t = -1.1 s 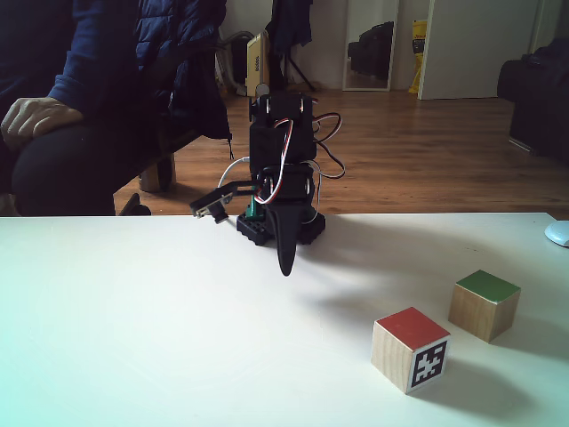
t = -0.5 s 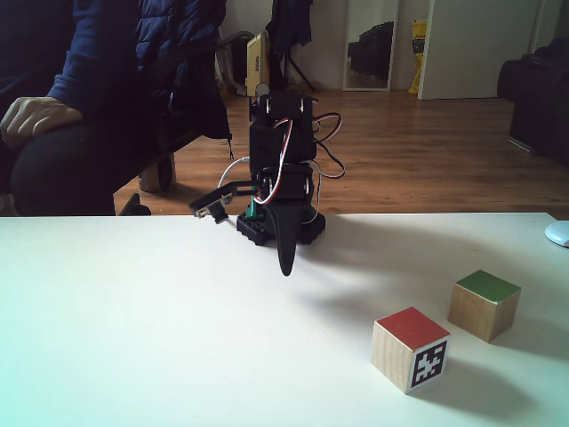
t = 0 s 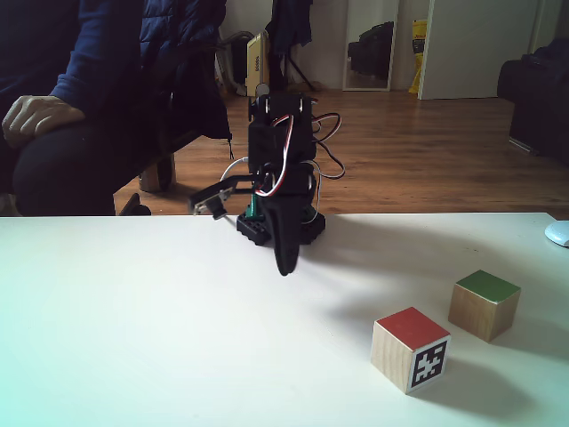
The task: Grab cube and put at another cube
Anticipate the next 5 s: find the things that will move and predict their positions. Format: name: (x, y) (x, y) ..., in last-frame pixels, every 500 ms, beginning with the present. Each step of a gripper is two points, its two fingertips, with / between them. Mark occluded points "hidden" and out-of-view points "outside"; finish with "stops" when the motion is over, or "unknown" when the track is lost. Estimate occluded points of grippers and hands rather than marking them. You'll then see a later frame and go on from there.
wooden cube with green top: (485, 304) (485, 304) (485, 304) (485, 304) (487, 306) (490, 309) (488, 307) (485, 298) (486, 256) (450, 270) (438, 275)
gripper: (284, 277)/(287, 275) (352, 213)/(377, 200) (410, 222)/(463, 236) (453, 266)/(513, 295) (473, 290)/(534, 328) (473, 292)/(522, 323) (470, 296)/(506, 320) (472, 283)/(506, 306) (470, 246)/(505, 263) (435, 259)/(466, 280) (408, 269)/(435, 292)

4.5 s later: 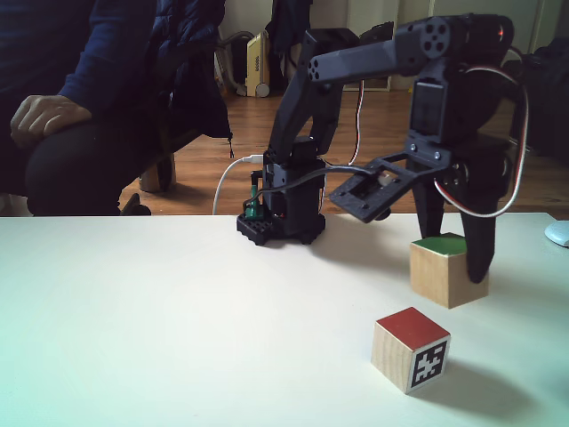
wooden cube with green top: (450, 270) (438, 275) (426, 281) (417, 287) (417, 293) (418, 298) (418, 301) stops
gripper: (435, 259)/(466, 280) (408, 269)/(435, 292) (400, 271)/(426, 294) (406, 275)/(433, 299) (407, 285)/(433, 311) (407, 286)/(433, 313) (407, 286)/(437, 317) (406, 278)/(446, 316) (407, 192)/(455, 203) (332, 146)/(353, 117) (291, 231)/(293, 226)

